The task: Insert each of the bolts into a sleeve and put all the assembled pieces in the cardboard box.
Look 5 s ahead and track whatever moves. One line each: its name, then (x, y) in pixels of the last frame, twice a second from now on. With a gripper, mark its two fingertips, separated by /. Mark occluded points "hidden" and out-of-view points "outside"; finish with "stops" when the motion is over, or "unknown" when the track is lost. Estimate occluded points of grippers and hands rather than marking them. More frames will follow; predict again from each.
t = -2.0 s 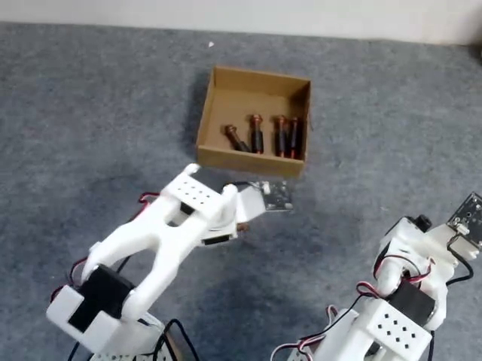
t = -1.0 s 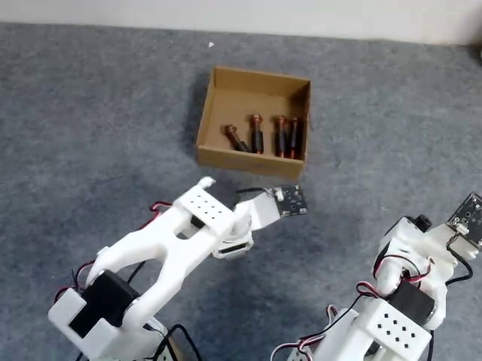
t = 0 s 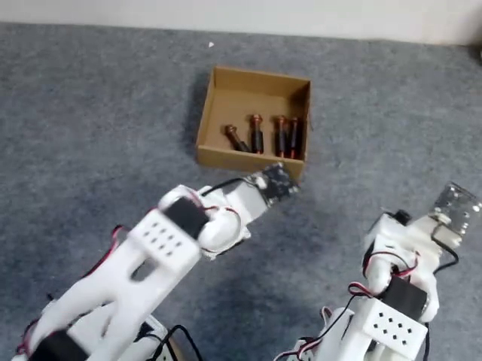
copper bolt: hidden hidden hidden (166, 173) (186, 179) (206, 184) (226, 190) (236, 198) (247, 207) (258, 212) (271, 199)
black sleeve: (401, 221) (354, 214) (307, 208) (261, 201) (253, 207) (245, 213) (237, 219) (244, 218) (251, 218) (259, 215) (271, 201)
left gripper: (205, 223)/(211, 233) (187, 203)/(196, 209) (170, 183)/(181, 184) (152, 163)/(166, 159) (172, 168)/(187, 165) (193, 172)/(208, 170) (213, 177)/(228, 176) (207, 187)/(227, 190) (201, 197)/(226, 204) (192, 205)/(219, 215) (175, 205)/(190, 213)
right gripper: (390, 214)/(406, 223) (344, 209)/(361, 214) (297, 205)/(315, 205) (251, 200)/(270, 196) (243, 207)/(261, 200) (236, 213)/(252, 204) (228, 220)/(243, 208) (234, 217)/(250, 207) (241, 214)/(257, 205) (248, 209)/(266, 201) (261, 195)/(280, 188)

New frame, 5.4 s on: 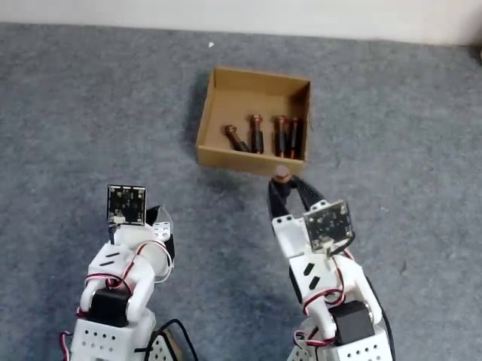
copper bolt: (282, 188) (275, 130) (267, 121) (268, 126) (268, 130) stops
black sleeve: (282, 190) (275, 133) (267, 123) (267, 129) (267, 135) stops
left gripper: (160, 205)/(167, 212) (160, 205)/(167, 212) (159, 208)/(165, 211) (159, 208)/(165, 211) (159, 208)/(165, 211) (159, 208)/(165, 211) (158, 208)/(164, 211) (155, 222)/(162, 225) (152, 239)/(160, 241) (148, 256)/(157, 258) (148, 256)/(157, 258)
right gripper: (272, 183)/(291, 178) (263, 129)/(284, 124) (258, 117)/(275, 114) (268, 122)/(285, 119) (278, 127)/(295, 123) (295, 155)/(311, 153) (301, 186)/(311, 185) (304, 210)/(312, 209) (305, 232)/(313, 232) (307, 255)/(315, 254) (307, 255)/(315, 254)

